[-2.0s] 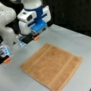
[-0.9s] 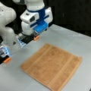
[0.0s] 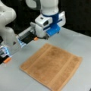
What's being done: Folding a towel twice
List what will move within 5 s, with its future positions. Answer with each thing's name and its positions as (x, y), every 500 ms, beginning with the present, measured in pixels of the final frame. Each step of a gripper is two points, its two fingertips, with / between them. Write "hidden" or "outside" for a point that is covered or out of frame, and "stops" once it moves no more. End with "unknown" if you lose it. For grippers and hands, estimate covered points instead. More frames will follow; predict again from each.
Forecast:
gripper: (47, 39)/(57, 33) (55, 42)/(65, 37) (61, 43)/(71, 40) (66, 46)/(76, 42) (72, 49)/(82, 46) (75, 52)/(86, 49) (77, 58)/(87, 56) (78, 58)/(88, 57) (76, 59)/(86, 58) (75, 59)/(85, 57) (78, 59)/(82, 58)

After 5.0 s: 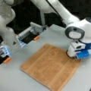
tan towel: (51, 66) (51, 66) (51, 66) (49, 66) (46, 66) (43, 62) (42, 61) (42, 60) (42, 59) (41, 57) (41, 58)
gripper: (78, 59)/(82, 58) (80, 58)/(80, 58) (77, 54)/(78, 53) (67, 51)/(67, 51) (57, 48)/(57, 48) (49, 41)/(49, 41) (47, 41)/(48, 41) (47, 41)/(47, 41) (47, 40)/(48, 40) (46, 39)/(47, 39) (45, 41)/(46, 41)

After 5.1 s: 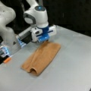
gripper: (45, 41)/(46, 41) (42, 42)/(49, 40) (38, 39)/(47, 36) (34, 35)/(43, 32) (33, 37)/(43, 33) (38, 37)/(48, 33) (43, 37)/(52, 34) (47, 41)/(57, 38) (52, 43)/(62, 41) (54, 45)/(63, 43) (53, 46)/(62, 44)

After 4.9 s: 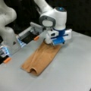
tan towel: (41, 58) (41, 58) (41, 58) (41, 58) (41, 58) (42, 58) (44, 58) (42, 57) (42, 59) (41, 60) (42, 62)
gripper: (53, 46)/(63, 44) (52, 47)/(61, 45) (52, 48)/(61, 46) (52, 48)/(62, 47) (53, 49)/(61, 48) (56, 49)/(58, 48) (57, 46)/(58, 46) (47, 41)/(47, 40) (40, 40)/(41, 40) (39, 41)/(40, 41) (39, 45)/(39, 45)

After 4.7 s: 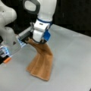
tan towel: (41, 60) (42, 63) (43, 65) (43, 67) (44, 69) (44, 69) (45, 70) (45, 70) (45, 69) stops
gripper: (39, 43)/(39, 42) (39, 47)/(39, 47) (43, 53)/(43, 53) (46, 57)/(46, 56) (44, 65)/(44, 64) (46, 68)/(46, 68) (49, 72)/(49, 71) (49, 73)/(49, 72) (49, 74)/(49, 71) (49, 77)/(49, 67) (46, 78)/(47, 67)

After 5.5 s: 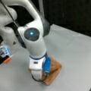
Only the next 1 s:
gripper: (41, 73)/(44, 62) (39, 64)/(44, 54) (40, 54)/(45, 45)

